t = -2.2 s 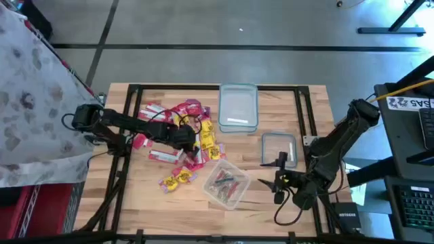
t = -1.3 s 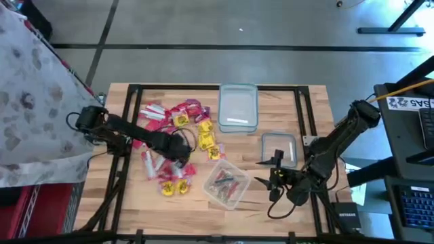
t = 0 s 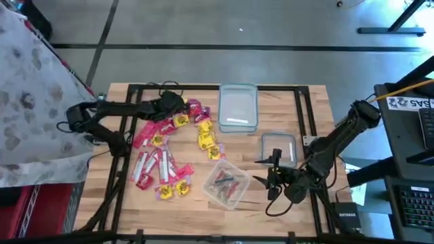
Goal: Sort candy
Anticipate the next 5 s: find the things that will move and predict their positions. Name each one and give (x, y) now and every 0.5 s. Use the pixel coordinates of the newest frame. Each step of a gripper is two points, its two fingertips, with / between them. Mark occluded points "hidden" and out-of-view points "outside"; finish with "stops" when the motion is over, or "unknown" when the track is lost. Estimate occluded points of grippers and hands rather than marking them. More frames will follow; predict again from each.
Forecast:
clear plastic container with candy: (227, 184) (227, 184) (227, 184) (227, 184) (227, 184) (227, 184) (227, 184) (227, 184) (227, 185) (228, 185) (235, 186)
clear lid with blue rim: (279, 150) (279, 150) (279, 150) (279, 150) (279, 150) (279, 150) (279, 150) (279, 149) (277, 148) (275, 149) (268, 156)
yellow candy packet: (180, 120) (183, 141) (182, 157) stops
small red candy packet: (194, 110) (194, 110) (194, 110) hidden hidden hidden (180, 126) stops
left gripper: (188, 112)/(186, 114) (193, 141)/(190, 142) (196, 126)/(194, 128) (199, 122)/(196, 124) (195, 132)/(190, 138) (199, 141)/(190, 158) (197, 160)/(188, 180) (201, 163)/(194, 182) (205, 168)/(197, 185) (206, 176)/(198, 190) (214, 183)/(206, 196)
right gripper: (254, 162)/(252, 176) (254, 163)/(253, 177) (254, 163)/(252, 177) (254, 164)/(252, 178) (254, 165)/(252, 179) (255, 168)/(256, 182) (267, 168)/(269, 179) (276, 163)/(277, 170) (276, 161)/(277, 165) (273, 160)/(274, 163) (268, 163)/(269, 166)

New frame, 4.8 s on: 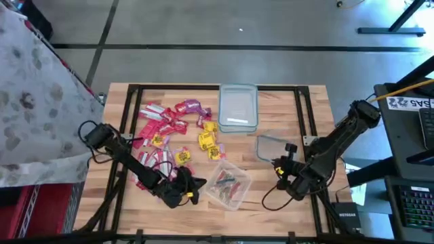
clear plastic container with candy: (229, 185) (245, 188) (256, 190) (256, 190) (257, 190) (260, 188) (263, 182) (265, 177) (265, 176) (263, 178) (260, 185)
clear lid with blue rim: (274, 150) (260, 165) (260, 170) (261, 167) (261, 166) (260, 169) (263, 167) (269, 165) (269, 167) (266, 171) (263, 173)
left gripper: (207, 180)/(198, 193) (226, 187)/(218, 200) (239, 181)/(233, 197) (239, 197)/(235, 204) (242, 208)/(240, 210) (251, 211)/(249, 214) (257, 202)/(255, 205) (258, 192)/(257, 194) (259, 188)/(258, 190) (248, 200)/(245, 203) (258, 218)/(256, 220)
right gripper: (272, 160)/(273, 163) (262, 168)/(262, 171) (260, 174)/(260, 177) (262, 171)/(262, 174) (261, 170)/(261, 173) (261, 173)/(261, 176) (262, 175)/(262, 178) (264, 178)/(264, 180) (263, 182)/(262, 184) stops

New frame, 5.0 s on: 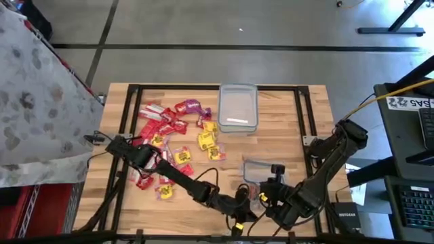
clear plastic container with candy: (260, 185) (262, 176) (268, 173) (272, 174) stops
clear lid with blue rim: (263, 173) (263, 163) (268, 165) (270, 167) (273, 166) (272, 169) (274, 176) (270, 174) (269, 170) stops
left gripper: (258, 218)/(256, 220) (254, 195)/(251, 198) (247, 176)/(245, 179) (242, 173)/(241, 175) stops
right gripper: (260, 182)/(260, 185) (263, 174)/(263, 176) (271, 175)/(272, 178) (274, 176)/(275, 179) (275, 177)/(276, 180) (275, 184)/(275, 187) (276, 193)/(277, 196) (273, 187)/(273, 190) (272, 182)/(272, 184) stops

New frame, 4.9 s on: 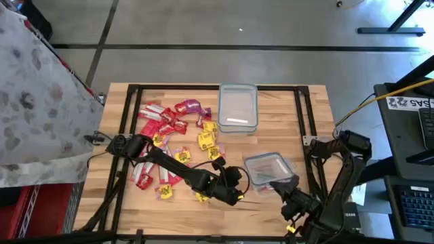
clear plastic container with candy: (274, 176) (274, 176) (274, 176) (274, 176) (273, 176) (271, 179) (270, 181) (271, 183) (272, 186) (263, 183) (251, 183)
clear lid with blue rim: (269, 169) (269, 167) (270, 168) (272, 169) (272, 174) (271, 179) (270, 182) (271, 185) (273, 187) (264, 183) (252, 183)
left gripper: (241, 175)/(240, 178) (241, 175)/(240, 178) (240, 174)/(239, 177) (240, 173)/(238, 176) (250, 171)/(249, 174) (258, 176)/(257, 179) (263, 182)/(262, 185) (268, 185)/(267, 188) (270, 186)/(269, 188) (266, 185)/(264, 188) (256, 184)/(255, 187)
right gripper: (270, 182)/(271, 185) (271, 180)/(271, 182) (273, 181)/(274, 184) (275, 183)/(276, 187) (274, 192)/(276, 196) (273, 198)/(276, 203) (273, 202)/(277, 209) (277, 208)/(281, 217) (288, 206)/(291, 217) (284, 198)/(286, 210) (280, 195)/(282, 206)

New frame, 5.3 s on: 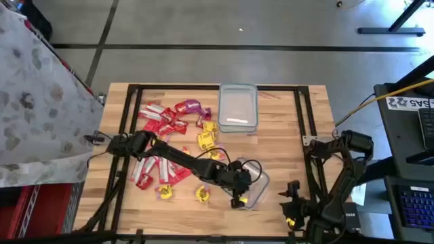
clear plastic container with candy: (245, 184) (241, 183) (239, 182) (235, 181) (233, 181) (232, 181) (233, 185) (237, 185) (241, 184) (252, 173) (249, 174)
clear lid with blue rim: (245, 184) (242, 182) (239, 181) (235, 180) (233, 180) (232, 180) (233, 184) (237, 184) (241, 184) (252, 172) (249, 173)
left gripper: (250, 184)/(248, 186) (247, 181)/(245, 184) (249, 182)/(247, 184) (251, 182)/(249, 185) (248, 180)/(246, 182) (242, 176)/(240, 179) (244, 182)/(242, 184) (248, 182)/(246, 184) (253, 182)/(251, 184) (262, 169)/(260, 172) (255, 168)/(253, 171)
right gripper: (278, 194)/(280, 204) (267, 194)/(268, 197) (257, 189)/(258, 191) (255, 183)/(256, 185) (254, 183)/(255, 185) (253, 184)/(254, 187) (253, 183)/(253, 185) (255, 184)/(255, 186) (257, 185)/(257, 187) (262, 199)/(263, 201) (268, 195)/(269, 197)

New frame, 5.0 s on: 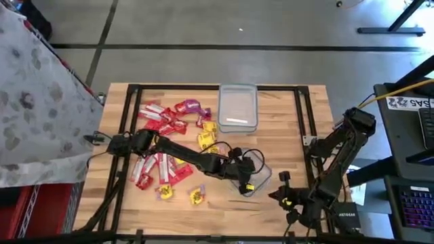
clear plastic container with candy: (249, 174) (247, 171) (248, 167) (243, 165) (239, 165) (232, 163) (233, 164) (236, 166) stops
clear lid with blue rim: (249, 173) (247, 171) (248, 167) (243, 165) (239, 164) (232, 163) (233, 163) (236, 165) stops
left gripper: (255, 168)/(253, 171) (252, 165)/(250, 167) (254, 161)/(252, 164) (256, 162)/(254, 165) (256, 165)/(254, 167) (245, 163)/(243, 166) (238, 161)/(236, 164) (242, 160)/(240, 162) (249, 161)/(247, 163) (237, 161)/(235, 163) (233, 165)/(231, 168)
right gripper: (268, 195)/(269, 197) (260, 188)/(261, 190) (259, 182)/(260, 184) (259, 174)/(260, 176) (259, 172)/(260, 174) (256, 175)/(256, 177) (253, 173)/(253, 175) (252, 179)/(253, 181) (254, 190)/(254, 192) (254, 186)/(254, 188) (260, 175)/(261, 177)

